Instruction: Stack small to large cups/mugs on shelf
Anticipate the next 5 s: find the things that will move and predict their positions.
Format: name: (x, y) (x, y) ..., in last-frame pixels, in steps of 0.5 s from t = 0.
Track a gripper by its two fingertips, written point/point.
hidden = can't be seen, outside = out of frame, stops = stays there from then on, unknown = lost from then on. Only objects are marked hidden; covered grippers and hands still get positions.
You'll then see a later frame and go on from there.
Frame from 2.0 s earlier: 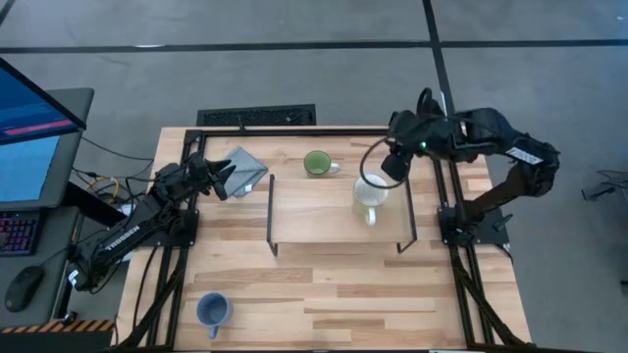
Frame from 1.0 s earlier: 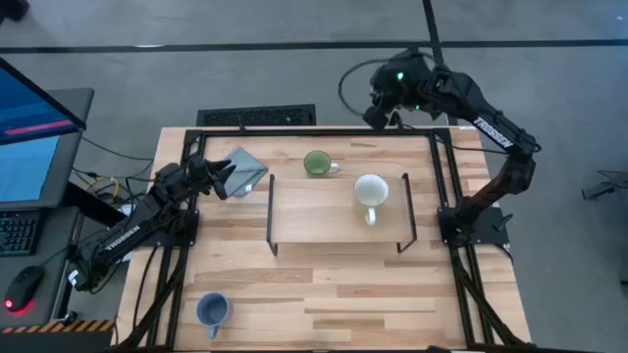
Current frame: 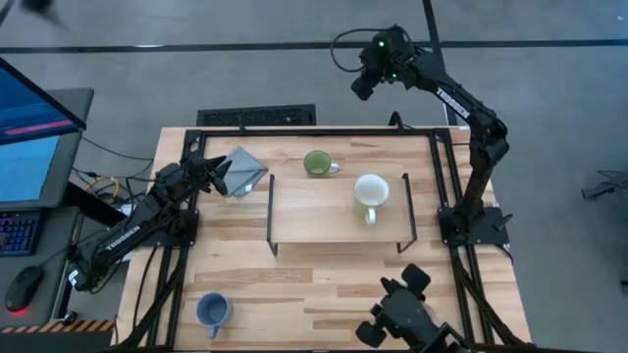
robot's right gripper: (361, 73)/(366, 67) (343, 75)/(348, 71) (329, 88)/(334, 84) (324, 103)/(329, 98) (316, 109)/(322, 102) (313, 113)/(322, 102) (310, 121)/(317, 108) (314, 109)/(321, 96) (315, 111)/(323, 99) (316, 131)/(325, 123) (313, 139)/(321, 132)

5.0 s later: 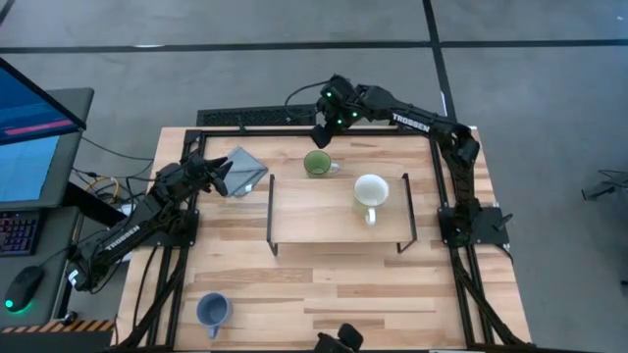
robot's right gripper: (313, 139)/(321, 132) (317, 145)/(324, 136) (319, 147)/(327, 139) (318, 149)/(325, 140) (310, 148)/(317, 139) (307, 151)/(314, 142) (304, 148)/(312, 138) (315, 150)/(324, 141) (318, 159)/(327, 149) stops

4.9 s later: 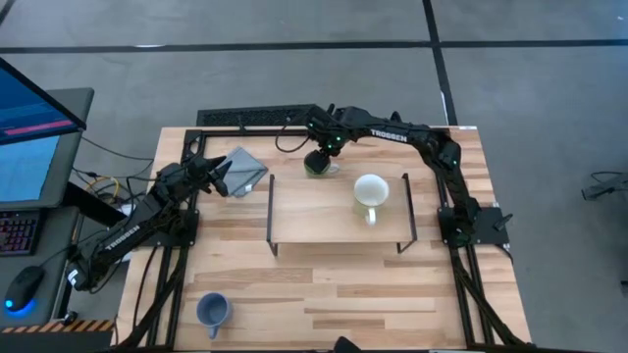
robot's right gripper: (317, 162)/(325, 153) (315, 161)/(322, 151) (313, 160)/(318, 148) (313, 160)/(316, 148) (314, 163)/(316, 150) (312, 162)/(314, 149) (312, 159)/(313, 152) (312, 158)/(313, 154) (312, 157)/(312, 155) (312, 156)/(312, 154) (310, 151)/(311, 150)

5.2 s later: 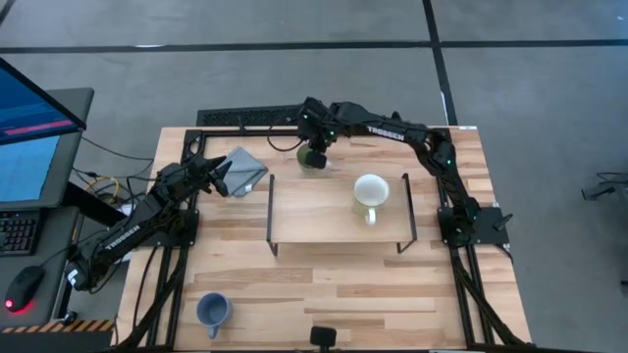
green mug with white handle: (312, 159) (310, 144) (309, 140) (306, 153) (311, 168) (317, 186) (318, 191) (319, 192) (319, 193) (321, 193) (325, 182)
robot's right gripper: (311, 146)/(311, 145) (311, 129)/(312, 128) (316, 129)/(317, 128) (315, 140)/(316, 139) (324, 153)/(325, 153) (333, 170)/(334, 170) (332, 175)/(333, 174) (332, 176)/(334, 175) (332, 178)/(333, 177) (332, 176)/(334, 175) (338, 166)/(340, 165)

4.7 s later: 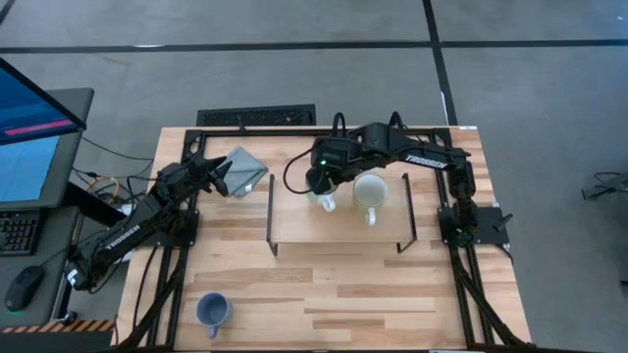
green mug with white handle: (322, 191) (327, 176) (334, 189) (333, 192) (332, 196) (332, 196) (329, 198) stops
robot's right gripper: (333, 174)/(334, 173) (339, 164)/(340, 163) (344, 175)/(345, 174) (342, 180)/(344, 179) (342, 180)/(344, 180) (342, 181)/(343, 181) (340, 184)/(341, 184) (339, 184)/(341, 183) (339, 186)/(341, 185) stops

